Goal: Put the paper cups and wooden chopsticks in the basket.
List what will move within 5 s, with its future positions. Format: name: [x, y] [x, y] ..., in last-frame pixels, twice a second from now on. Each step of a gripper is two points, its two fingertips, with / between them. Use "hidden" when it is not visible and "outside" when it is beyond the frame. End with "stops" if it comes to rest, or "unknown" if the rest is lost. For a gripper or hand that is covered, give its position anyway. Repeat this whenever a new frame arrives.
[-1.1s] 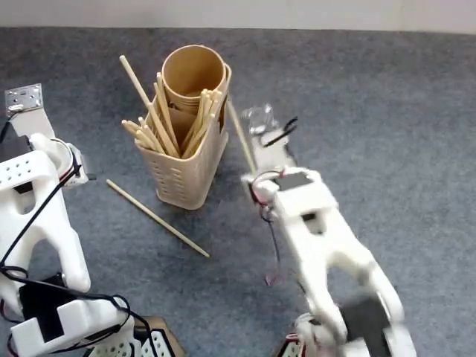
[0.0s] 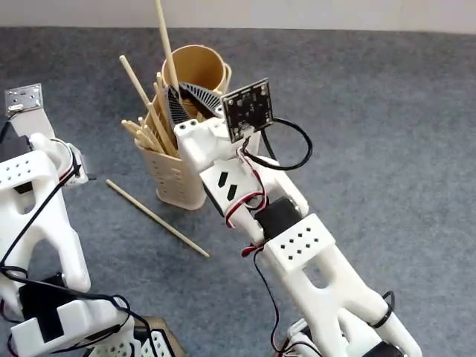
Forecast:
wooden chopstick: [172, 65] [146, 122] stops
wooden chopstick: [158, 218] [158, 218] [158, 218] [158, 218] [152, 220] [133, 218] [151, 162] [170, 106] [182, 82] [185, 104] [188, 127]
left gripper: [96, 177]/[61, 186] [96, 177]/[61, 186] [102, 178]/[63, 192] [144, 200]/[109, 209] [149, 205]/[122, 211] [132, 184]/[125, 185] [153, 138]/[145, 138] [175, 93]/[165, 92] [184, 86]/[171, 85] [174, 138]/[156, 138] [164, 189]/[140, 191]
right gripper: [170, 86]/[181, 83] [170, 94]/[202, 77] [288, 187]/[324, 181] [275, 229]/[291, 224] [273, 228]/[286, 225] [273, 228]/[286, 225] [273, 228]/[286, 225] [273, 228]/[286, 225] [276, 230]/[289, 227] [283, 235]/[295, 231] [290, 239]/[301, 236]

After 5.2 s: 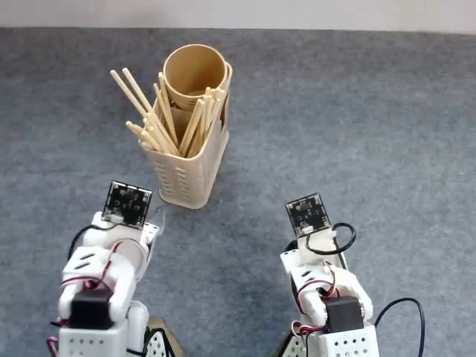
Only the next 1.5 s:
left gripper: [161, 210]/[134, 213] [159, 222]/[137, 224] [157, 235]/[140, 235] [155, 247]/[143, 245]
right gripper: [292, 241]/[303, 238] [293, 245]/[304, 242] [293, 249]/[304, 246] [294, 254]/[304, 251]

